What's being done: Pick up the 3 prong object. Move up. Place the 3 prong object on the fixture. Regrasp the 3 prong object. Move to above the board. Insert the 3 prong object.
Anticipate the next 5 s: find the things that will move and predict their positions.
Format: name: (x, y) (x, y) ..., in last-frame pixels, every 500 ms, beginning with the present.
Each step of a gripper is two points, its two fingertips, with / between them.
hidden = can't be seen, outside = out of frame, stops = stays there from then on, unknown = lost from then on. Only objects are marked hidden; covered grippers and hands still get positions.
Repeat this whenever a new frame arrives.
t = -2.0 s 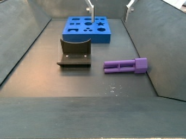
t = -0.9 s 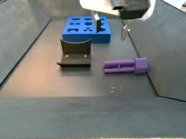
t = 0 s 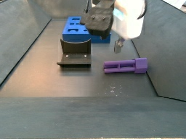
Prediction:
purple 3 prong object: (126, 66) (126, 66) (126, 66) (126, 66) (126, 66) (127, 67) (127, 65) (127, 60) (129, 51) (132, 39) (137, 22)
gripper: (104, 39)/(116, 51) (107, 50)/(116, 64) (111, 56)/(116, 70) (113, 62)/(118, 77) (117, 63)/(122, 77) (118, 67)/(121, 74) (118, 67)/(120, 73) (117, 63)/(119, 70) (119, 54)/(122, 60) (122, 41)/(125, 47) (125, 25)/(129, 31)

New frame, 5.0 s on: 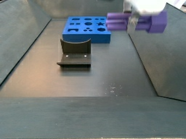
purple 3 prong object: (137, 22) (122, 12) (105, 3) (92, 3) (79, 8) (74, 10) (75, 15) (76, 27) (75, 38) (75, 41) (75, 42)
gripper: (125, 25)/(129, 31) (111, 13)/(117, 17) (97, 7)/(105, 11) (85, 6)/(94, 8) (72, 13)/(83, 15) (68, 13)/(79, 14) (69, 13)/(80, 13) (71, 31)/(81, 31) (71, 47)/(80, 47) (63, 41)/(84, 42) (60, 26)/(83, 27)

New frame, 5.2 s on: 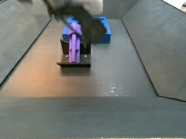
gripper: (59, 20)/(83, 20) outside outside outside outside outside outside outside (63, 16)/(85, 15) (65, 32)/(86, 31) (66, 40)/(86, 39)

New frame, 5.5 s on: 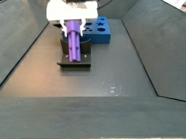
purple 3 prong object: (74, 40) (67, 23) (61, 9) (55, 2) hidden hidden hidden hidden hidden (94, 1) (94, 1)
gripper: (70, 37)/(79, 36) (64, 21)/(73, 21) (57, 4)/(67, 3) outside outside outside outside outside outside outside outside

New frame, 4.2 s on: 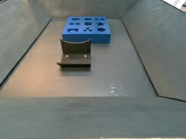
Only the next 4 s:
purple 3 prong object: hidden (94, 1) (93, 1) (89, 5) (87, 11) (85, 13) (86, 13) (86, 16) (86, 19)
gripper: outside outside outside outside (85, 1)/(89, 3) (85, 4)/(89, 6) (86, 4)/(90, 6) (86, 5)/(90, 8) (86, 12)/(90, 14)

